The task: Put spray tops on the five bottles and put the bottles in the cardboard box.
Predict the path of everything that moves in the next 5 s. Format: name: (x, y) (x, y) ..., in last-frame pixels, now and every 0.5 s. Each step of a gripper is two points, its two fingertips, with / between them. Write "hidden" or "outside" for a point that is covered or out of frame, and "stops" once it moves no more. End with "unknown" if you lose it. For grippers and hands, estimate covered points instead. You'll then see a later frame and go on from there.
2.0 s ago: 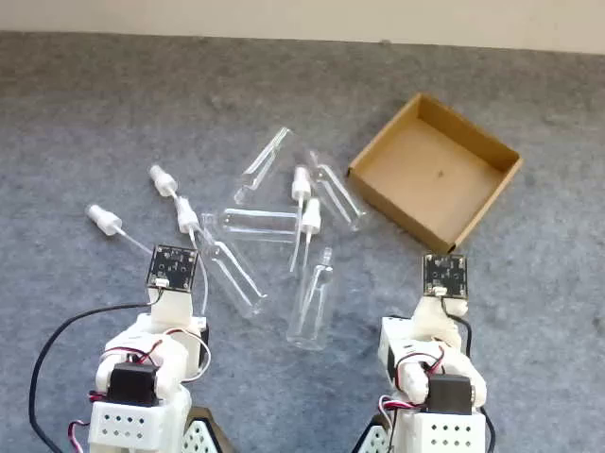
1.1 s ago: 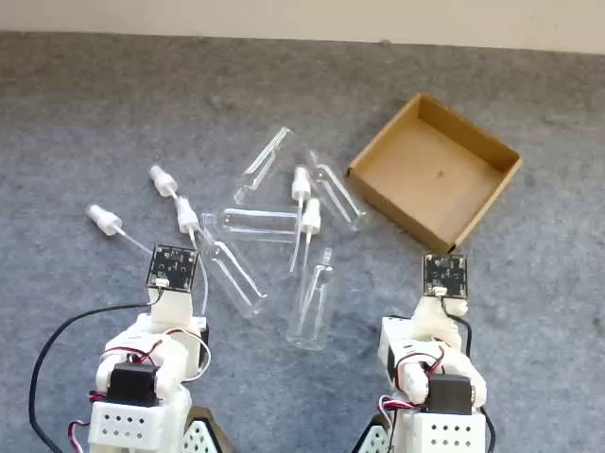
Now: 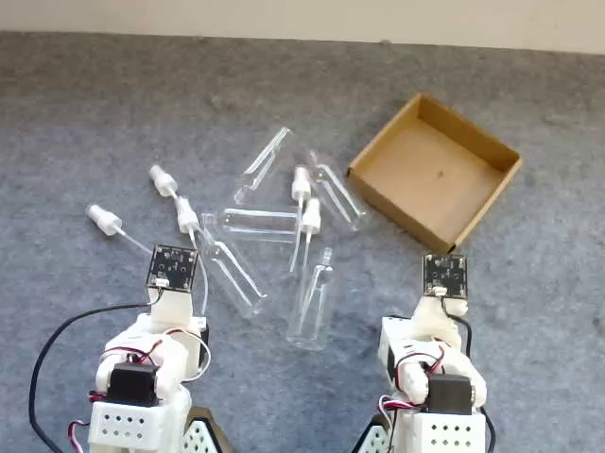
right gripper: (402, 319)/(414, 319) (400, 317)/(413, 317) (400, 294)/(411, 294) (400, 265)/(410, 265) (399, 243)/(409, 244) (396, 251)/(406, 251) (392, 260)/(403, 259) (413, 241)/(423, 241) (413, 241)/(434, 240) (368, 262)/(402, 257) (330, 284)/(371, 277)

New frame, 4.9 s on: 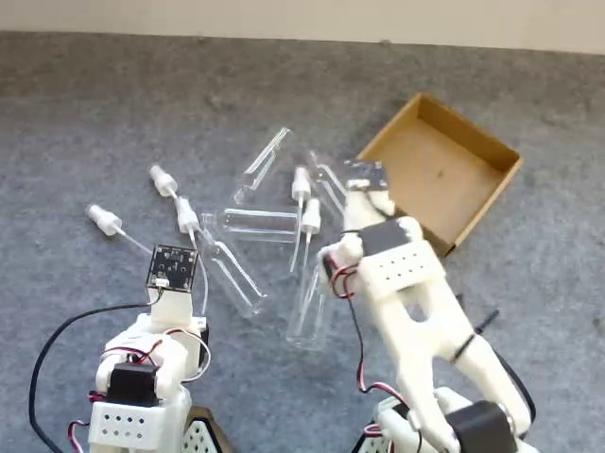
clear plastic bottle: (313, 301) (313, 301) (321, 301) (328, 301) (340, 299) (348, 297) (346, 296) (346, 297) (345, 295) (347, 295) (350, 287)
right gripper: (337, 281)/(376, 274) (303, 295)/(348, 291) (300, 306)/(345, 301) (307, 311)/(350, 306) (320, 311)/(362, 303) (330, 311)/(371, 297) (327, 305)/(369, 289) (328, 307)/(366, 288) (328, 307)/(363, 285) (329, 306)/(364, 284) (328, 292)/(367, 272)

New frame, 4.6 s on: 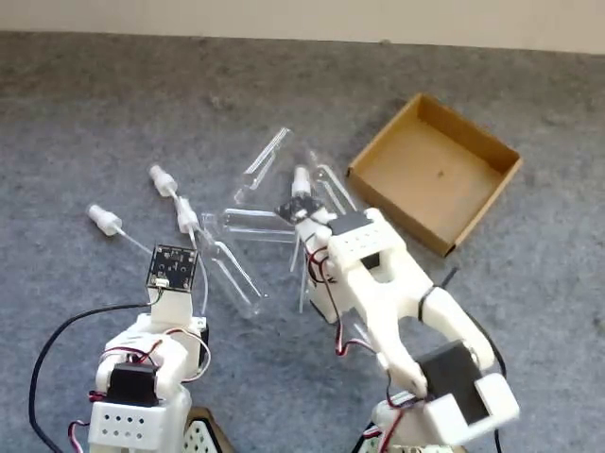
clear plastic bottle: (348, 295) (350, 285) (352, 274) (358, 267) (365, 260) (367, 259) (367, 260) (367, 260) (367, 260) (367, 260) (345, 260)
white spray top with tube: (119, 230) (119, 230) (119, 230) (119, 230) (119, 230) (119, 230) (119, 230) (118, 231) (109, 231) (96, 230) (141, 189)
left gripper: (168, 332)/(180, 334) (168, 332)/(180, 334) (168, 332)/(180, 334) (149, 320)/(163, 322) (126, 305)/(142, 307) (116, 254)/(153, 245) (94, 239)/(134, 224) (89, 238)/(128, 223) (90, 234)/(121, 223) (91, 228)/(112, 223) (142, 181)/(164, 177)
right gripper: (330, 306)/(365, 284) (327, 288)/(367, 269) (324, 271)/(369, 255) (331, 264)/(378, 252) (341, 260)/(388, 252) (343, 261)/(389, 253) (343, 261)/(389, 253) (343, 261)/(389, 253) (343, 261)/(389, 253) (343, 261)/(389, 253) (318, 264)/(366, 252)

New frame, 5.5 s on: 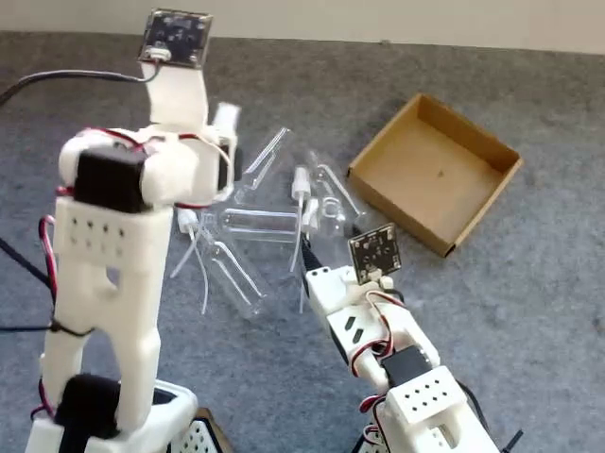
white spray top with tube: (214, 162) (285, 107) (299, 83) (316, 72) (353, 91) (343, 102) (337, 108) (336, 136) (329, 166) (323, 189) (326, 199)
left gripper: (205, 158)/(232, 156) (265, 94)/(308, 108) (276, 81)/(326, 86) (293, 71)/(347, 73) (334, 87)/(384, 92) (323, 99)/(373, 102) (317, 105)/(366, 105) (319, 135)/(363, 136) (312, 165)/(353, 163) (306, 185)/(347, 185) (302, 196)/(356, 207)
right gripper: (302, 236)/(354, 225) (302, 228)/(355, 218) (305, 225)/(359, 216) (306, 224)/(363, 217) (304, 228)/(360, 220) (303, 231)/(359, 218) stops

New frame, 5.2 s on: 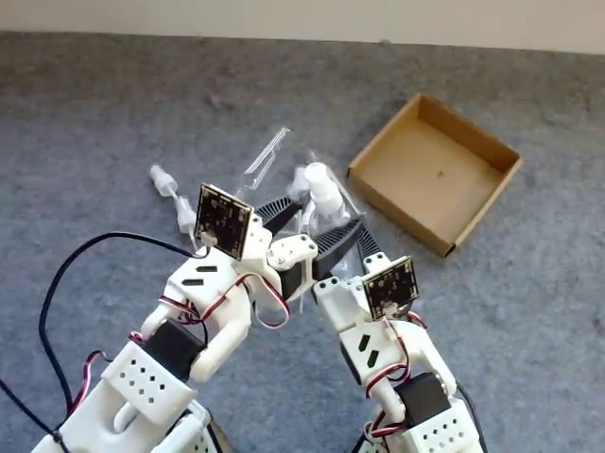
clear plastic bottle: (335, 243) (335, 243) (339, 239) (346, 232) (351, 228) (354, 226) (358, 223) (358, 230) stops
white spray top with tube: (328, 201) (329, 203) (335, 200) (348, 195) (356, 192) (360, 191) (365, 190) (362, 195) stops
left gripper: (301, 199)/(363, 217) (285, 210)/(365, 240) (227, 224)/(305, 235) (264, 255)/(312, 263) (300, 279)/(326, 289) (324, 281)/(344, 296) (329, 266)/(346, 278) (315, 259)/(335, 265) (300, 253)/(323, 251) (313, 269)/(336, 276) (319, 277)/(341, 283)
right gripper: (302, 233)/(357, 220) (303, 233)/(357, 220) (309, 231)/(364, 218) (318, 221)/(374, 210) (324, 214)/(380, 205) (326, 212)/(384, 204) (328, 209)/(389, 204) (328, 215)/(386, 209) (328, 224)/(382, 216) stops

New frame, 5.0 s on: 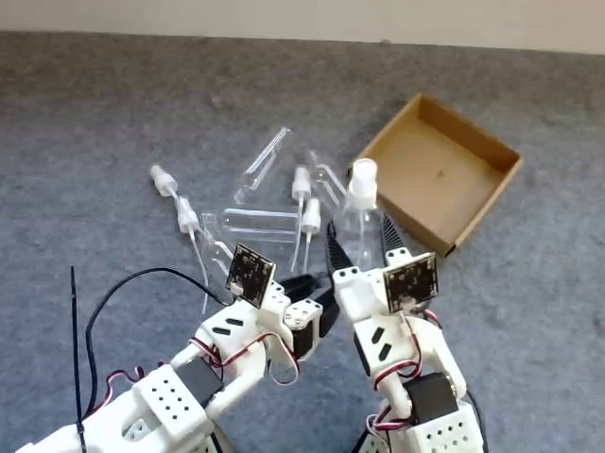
clear plastic bottle: (358, 233) (353, 234) (348, 235) (364, 233) (412, 226) (440, 172) (431, 124) (440, 91) (434, 98) (440, 106) (440, 106)
white spray top with tube: (362, 196) (361, 207) (359, 217) (377, 221) (423, 213) (455, 145) (441, 100) (449, 66) (439, 75) (445, 83) (445, 83)
left gripper: (319, 277)/(341, 283) (320, 275)/(342, 281) (322, 272)/(343, 280) (320, 266)/(342, 271) (310, 257)/(338, 254) (283, 238)/(309, 233) (277, 235)/(303, 230) stops
right gripper: (330, 222)/(385, 213) (324, 224)/(382, 216) (318, 226)/(379, 219) (334, 223)/(396, 219) (383, 212)/(444, 215) (411, 159)/(463, 162) (403, 122)/(451, 124) (415, 88)/(458, 92) (407, 98)/(451, 101) (415, 107)/(458, 109) (415, 107)/(458, 109)

